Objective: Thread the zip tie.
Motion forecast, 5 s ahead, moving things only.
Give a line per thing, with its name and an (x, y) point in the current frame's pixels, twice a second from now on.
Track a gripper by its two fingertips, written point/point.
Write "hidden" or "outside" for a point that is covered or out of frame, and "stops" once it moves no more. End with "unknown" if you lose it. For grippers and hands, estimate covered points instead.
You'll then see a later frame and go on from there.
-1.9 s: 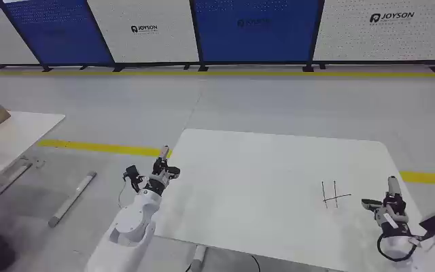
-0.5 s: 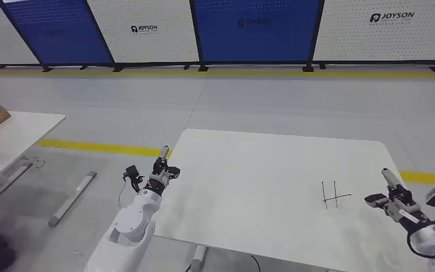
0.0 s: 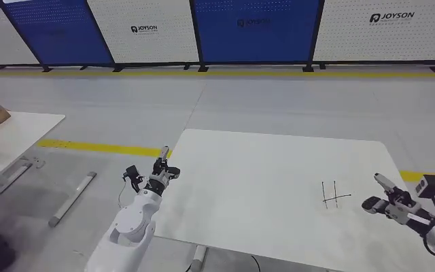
robot's right gripper: (377, 174)/(363, 201) (382, 179)/(375, 205) (401, 173)/(385, 198) (380, 165)/(382, 194) (374, 169)/(380, 198) (358, 177)/(367, 200) (352, 183)/(368, 202) (347, 186)/(357, 202) (344, 185)/(353, 204) (343, 186)/(353, 205) (339, 179)/(352, 198)

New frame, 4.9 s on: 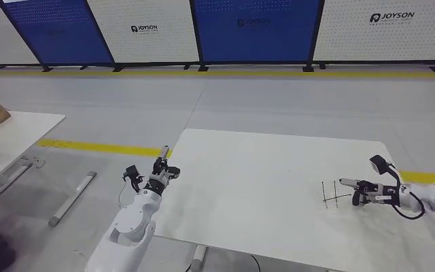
black zip tie: (337, 197) (337, 197) (337, 197) (337, 197) (337, 197) (338, 196) (343, 188) (342, 180) (324, 174) (324, 174) (312, 173)
robot's left gripper: (175, 168)/(166, 145) (175, 168)/(166, 145) (175, 168)/(166, 145) (175, 168)/(166, 145) (175, 168)/(166, 145) (175, 168)/(166, 145) (175, 168)/(166, 145) (175, 168)/(166, 145) (175, 168)/(166, 145) (195, 171)/(195, 150) (202, 176)/(208, 156)
robot's right gripper: (340, 180)/(352, 199) (339, 179)/(351, 198) (345, 181)/(354, 199) (341, 185)/(348, 197) (342, 188)/(347, 196) (345, 191)/(345, 192) (350, 182)/(350, 182) (358, 179)/(358, 179) (337, 170)/(337, 170) stops

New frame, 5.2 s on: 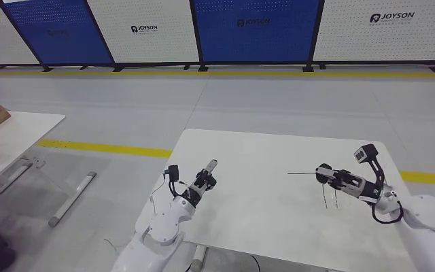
black zip tie: (304, 173) (289, 174) (278, 169) (276, 168) (267, 174) (264, 177) stops
robot's left gripper: (211, 177)/(216, 159) (229, 179)/(236, 160) (247, 188)/(251, 169) (253, 188)/(256, 168) (253, 188)/(256, 168) (256, 186)/(257, 164) (261, 187)/(264, 163) (263, 183)/(266, 162) (267, 175)/(269, 169) (268, 172)/(268, 172) (267, 176)/(269, 171)
robot's right gripper: (315, 169)/(315, 169) (299, 170)/(299, 171) (288, 166)/(288, 166) (286, 166)/(285, 166) (274, 174)/(274, 174) stops

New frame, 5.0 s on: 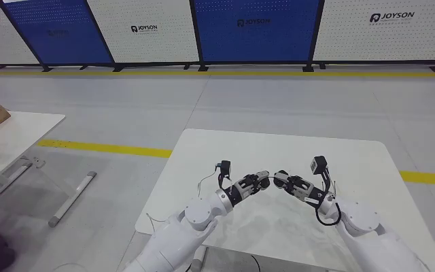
black zip tie: (264, 177) (262, 176) (260, 175) (255, 176) (242, 168) (232, 168) (236, 175) (240, 175) (240, 170) (237, 172) (243, 177)
robot's left gripper: (267, 176)/(269, 171) (267, 173)/(267, 173) (266, 173)/(266, 173) (260, 174)/(260, 173) (249, 167)/(249, 166) (234, 166)/(234, 166) (243, 171)/(243, 171) (246, 174)/(246, 173) (241, 161)/(241, 161) (237, 166)/(237, 166) (250, 173)/(250, 173)
robot's right gripper: (274, 174)/(274, 174) (273, 174)/(273, 174) (284, 167)/(280, 179) (304, 166)/(292, 186) stops

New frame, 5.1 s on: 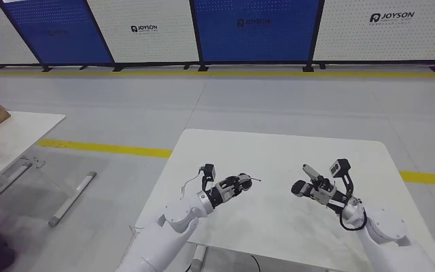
black zip tie: (245, 178) (247, 177) (251, 183) (255, 190) (259, 192) (259, 189) stops
robot's left gripper: (250, 176)/(250, 175) (251, 174)/(251, 174) (247, 181)/(246, 181) (262, 191)/(262, 190) (262, 191)/(262, 191) (263, 185)/(263, 184) stops
robot's right gripper: (304, 166)/(292, 186) (304, 166)/(292, 186) (304, 166)/(292, 186) (304, 166)/(292, 186) (304, 166)/(292, 186) (304, 166)/(292, 186) (304, 166)/(292, 186) (300, 174)/(299, 191) (304, 176)/(310, 191) (316, 176)/(332, 188) (309, 177)/(334, 188)

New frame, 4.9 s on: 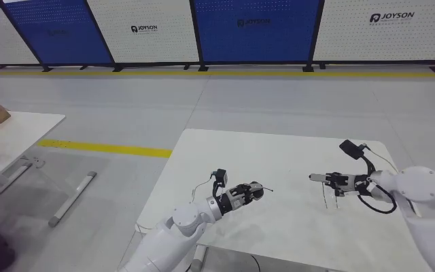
robot's right gripper: (309, 177)/(334, 188) (314, 181)/(346, 187) (310, 185)/(345, 187) (312, 184)/(351, 186) (309, 188)/(348, 187) (309, 191)/(347, 189) (319, 193)/(336, 193) (319, 194)/(336, 195) (318, 196)/(333, 196) (316, 197)/(331, 197) (317, 199)/(329, 199)

